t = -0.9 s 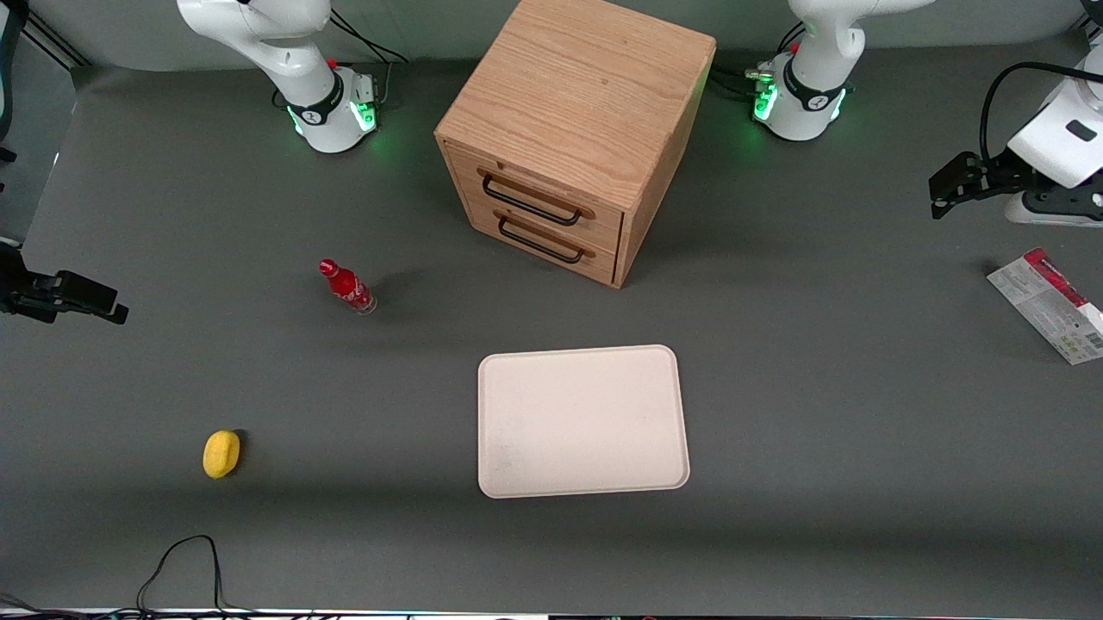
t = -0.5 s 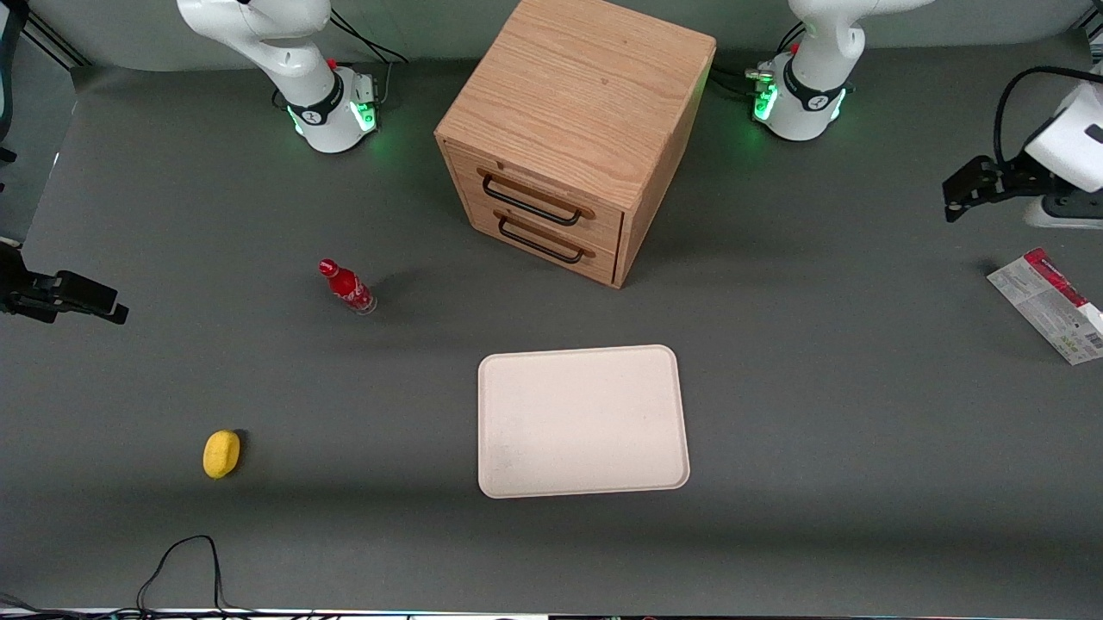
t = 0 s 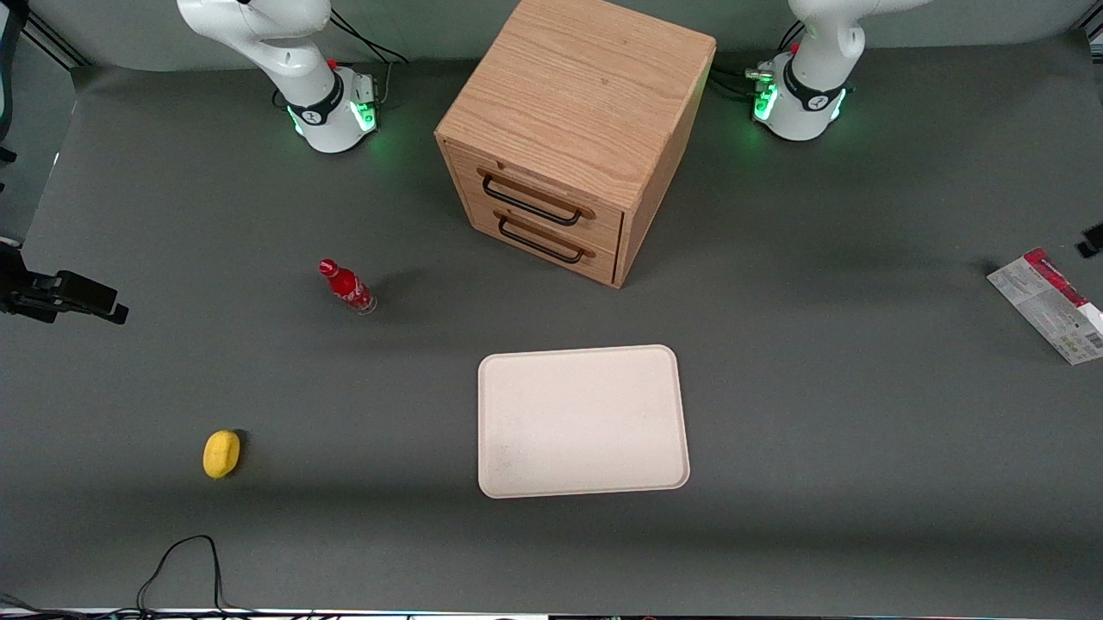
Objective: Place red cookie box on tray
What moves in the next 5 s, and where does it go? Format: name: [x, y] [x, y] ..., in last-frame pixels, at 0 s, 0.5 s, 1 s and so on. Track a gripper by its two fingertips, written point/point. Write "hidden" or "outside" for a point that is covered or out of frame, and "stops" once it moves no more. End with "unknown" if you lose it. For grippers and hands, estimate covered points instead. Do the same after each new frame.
red and white cookie box: [1053, 308] [1053, 308] [1053, 308] [1053, 308] [1056, 310] [1094, 315] [1063, 320] [880, 352] [760, 374] hidden hidden
gripper: [1074, 250]/outside outside [1083, 316]/outside [1054, 315]/[1079, 294] [1060, 310]/[1062, 309] [1101, 317]/outside [1070, 319]/[1072, 319] [861, 351]/[864, 351] [710, 387]/[712, 387] [671, 413]/[672, 413] [654, 420]/[678, 418]

